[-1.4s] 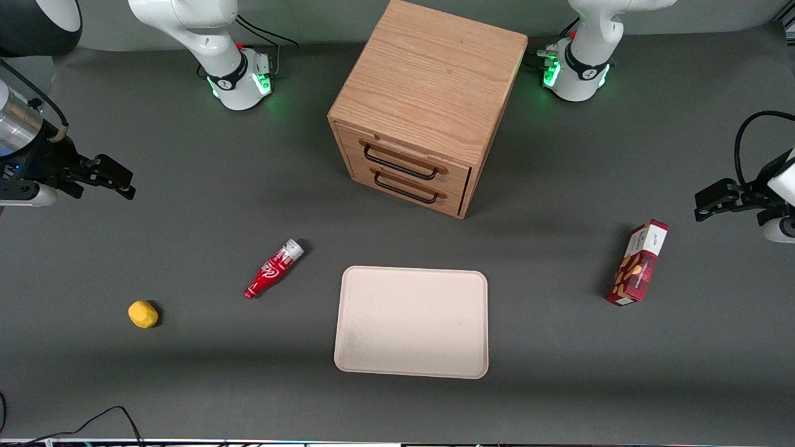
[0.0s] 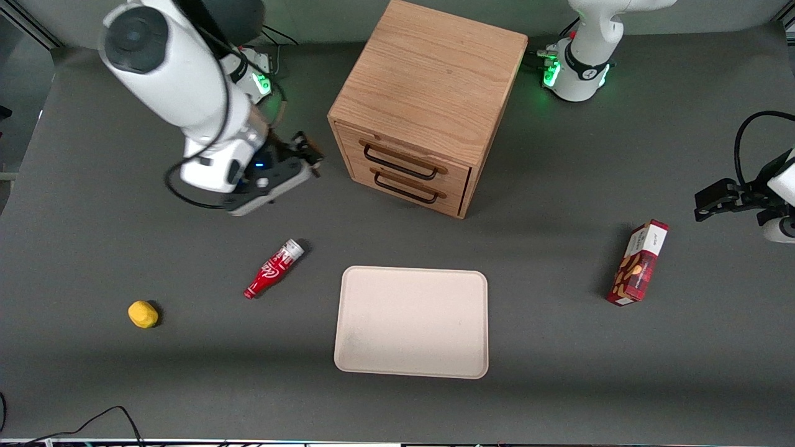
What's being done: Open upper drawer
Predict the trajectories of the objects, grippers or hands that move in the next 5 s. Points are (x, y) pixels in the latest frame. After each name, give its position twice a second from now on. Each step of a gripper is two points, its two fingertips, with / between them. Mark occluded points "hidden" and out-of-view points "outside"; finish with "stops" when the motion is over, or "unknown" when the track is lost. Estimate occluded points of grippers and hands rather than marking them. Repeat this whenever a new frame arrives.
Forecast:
upper wooden drawer with black handle: (422, 114) (422, 114) (422, 114) (420, 118) (416, 128) (406, 150) (393, 179) (383, 200) (381, 205) stops
left gripper: (318, 170)/(319, 155) (360, 167)/(357, 157) (401, 163)/(394, 159) (405, 169)/(397, 166) (398, 182)/(391, 179) (385, 206)/(376, 202) (363, 238)/(354, 233) (345, 259)/(333, 250) (314, 261)/(293, 263) (277, 259)/(247, 277) (241, 257)/(201, 292)

